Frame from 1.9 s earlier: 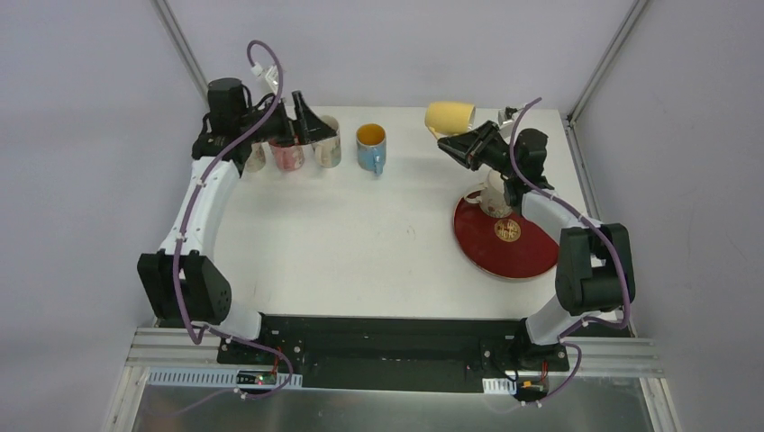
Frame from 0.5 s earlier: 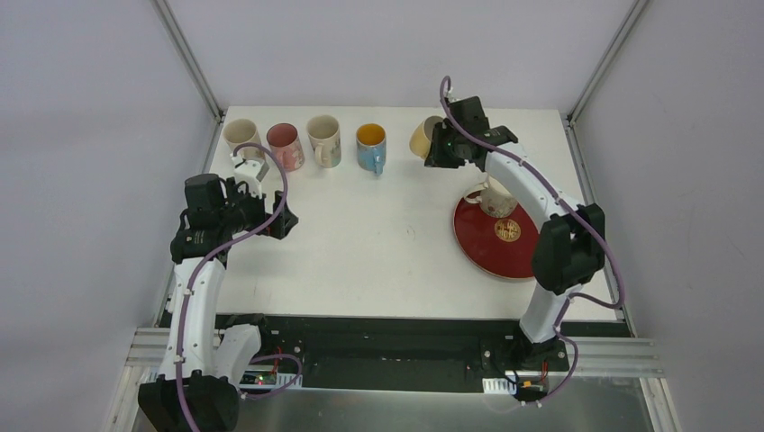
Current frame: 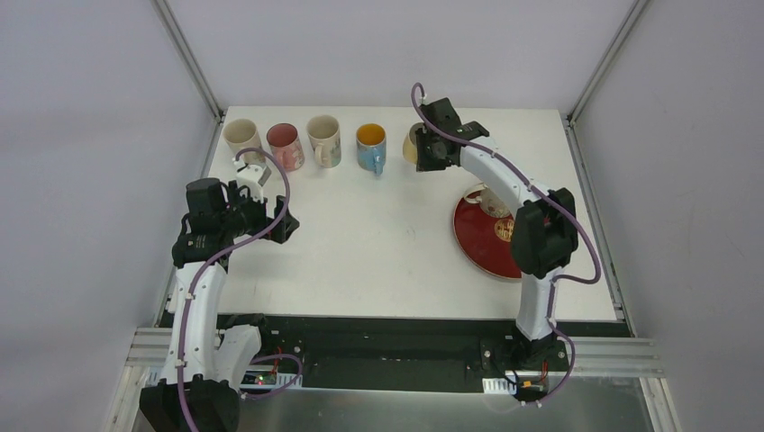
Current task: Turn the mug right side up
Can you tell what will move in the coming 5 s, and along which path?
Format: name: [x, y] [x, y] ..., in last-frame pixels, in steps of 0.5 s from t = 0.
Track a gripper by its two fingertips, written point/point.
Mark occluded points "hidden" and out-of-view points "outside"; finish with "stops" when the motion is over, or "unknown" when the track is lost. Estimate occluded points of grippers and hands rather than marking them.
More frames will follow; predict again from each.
robot's left gripper: [267, 209]/[298, 221] [268, 209]/[298, 221] [269, 211]/[299, 223] [270, 210]/[299, 222] [270, 210]/[299, 222] [268, 210]/[298, 222] [268, 210]/[297, 221] [267, 210]/[297, 221] [268, 209]/[297, 221] [276, 202]/[302, 214] [322, 177]/[342, 200]
robot's right gripper: [420, 169]/[425, 169] [417, 173]/[421, 172] [415, 172]/[420, 172] [415, 174]/[419, 173] [414, 173]/[419, 173] [415, 175]/[419, 174] [414, 174]/[419, 174] [410, 171]/[418, 170] [404, 172]/[423, 169] [410, 179]/[435, 173] [448, 190]/[473, 183]

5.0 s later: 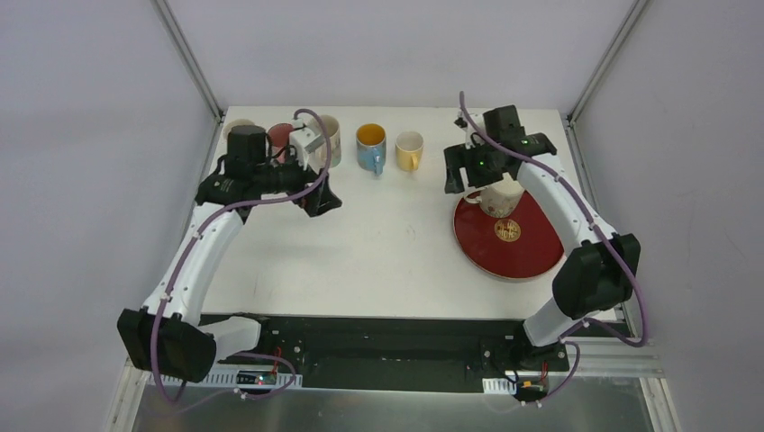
floral mug with green interior: [500, 192] [500, 192] [497, 194] [492, 200] [490, 211] stops
robot's left gripper: [321, 177]/[342, 200] [377, 176]/[394, 201] [390, 181]/[406, 206] [394, 181]/[410, 206] [401, 188]/[416, 215] [427, 194]/[441, 223] [455, 209]/[460, 242] [461, 211]/[465, 241] [467, 211]/[471, 233] [467, 219]/[468, 224] [466, 218]/[468, 223]
robot's right gripper: [447, 191]/[472, 183] [500, 164]/[526, 170] [497, 163]/[515, 175] [492, 173]/[507, 185] [487, 188]/[501, 196] [495, 184]/[514, 192] [523, 202]/[545, 212] [524, 218]/[551, 224] stops

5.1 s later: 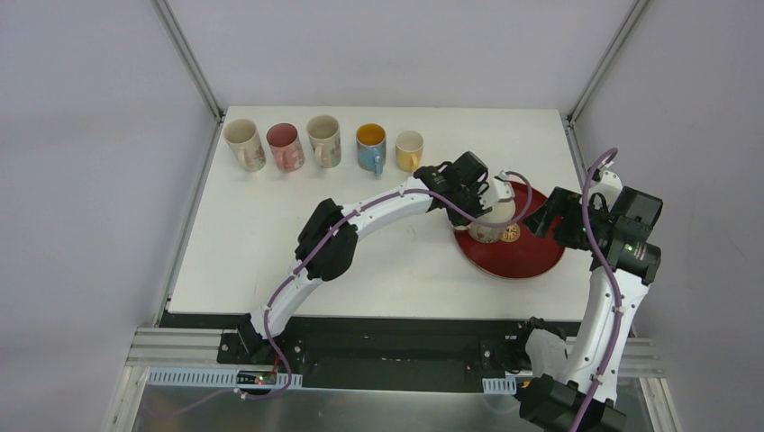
floral mug with green interior: [489, 216] [482, 199] [472, 166] [471, 134] [484, 123] [493, 124] [495, 120] [509, 116] [515, 118] stops
robot's left gripper: [467, 217]/[468, 223] [466, 200]/[469, 205] [462, 175]/[466, 178] [451, 137]/[456, 138] [464, 135]/[468, 134] [476, 136]/[478, 134] [478, 132]/[481, 129] [494, 133]/[496, 130] [498, 135]/[500, 132] stops
robot's right gripper: [525, 220]/[553, 228] [524, 211]/[549, 220] [516, 194]/[534, 200] [511, 171]/[517, 183] [490, 168]/[487, 182] [483, 160]/[478, 174] [484, 151]/[480, 166] [487, 140]/[482, 155] [490, 139]/[487, 146] [493, 136]/[491, 140] [500, 136]/[498, 140]

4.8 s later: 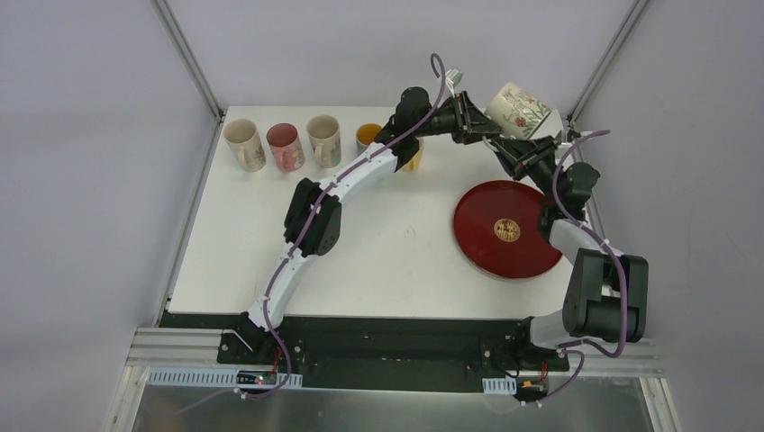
floral mug with green interior: [518, 113] [518, 119] [520, 122] [523, 124] [524, 125] [525, 125] [525, 127] [512, 131] [493, 132] [468, 149] [453, 160]
robot's left gripper: [500, 131]/[502, 128] [499, 140]/[505, 131] [497, 147]/[504, 137] [496, 147]/[504, 134] [482, 142]/[493, 133] [433, 120]/[448, 116] [355, 121]/[375, 125] [287, 165]/[317, 181] [256, 203]/[288, 212] [252, 211]/[285, 220] [250, 210]/[284, 219]
robot's right gripper: [495, 137]/[493, 140] [504, 137]/[502, 140] [508, 138]/[507, 142] [511, 138]/[510, 142] [511, 137]/[511, 141] [511, 142]/[512, 146] [511, 143]/[511, 147] [499, 151]/[501, 154] [483, 154]/[486, 156] [456, 172]/[461, 173] [452, 173]/[457, 173]

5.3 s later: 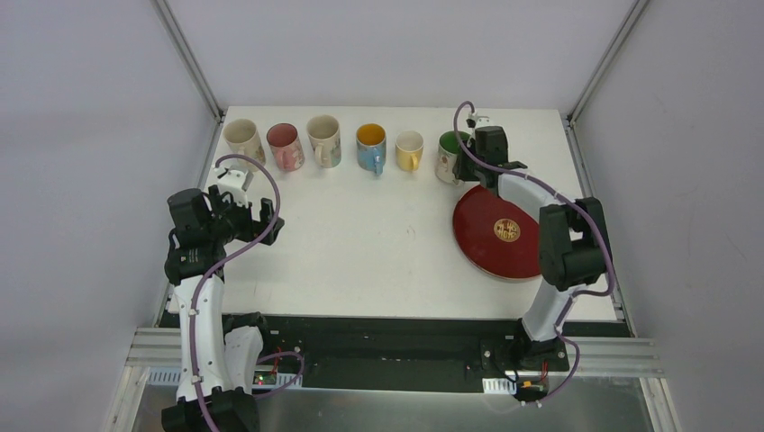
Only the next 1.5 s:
robot's left gripper: [249, 209]/[283, 219] [248, 209]/[282, 218] [249, 208]/[282, 218] [239, 187]/[276, 201]
robot's right gripper: [455, 169]/[460, 170] [453, 165]/[458, 166] [445, 164]/[462, 165] [469, 147]/[504, 145]

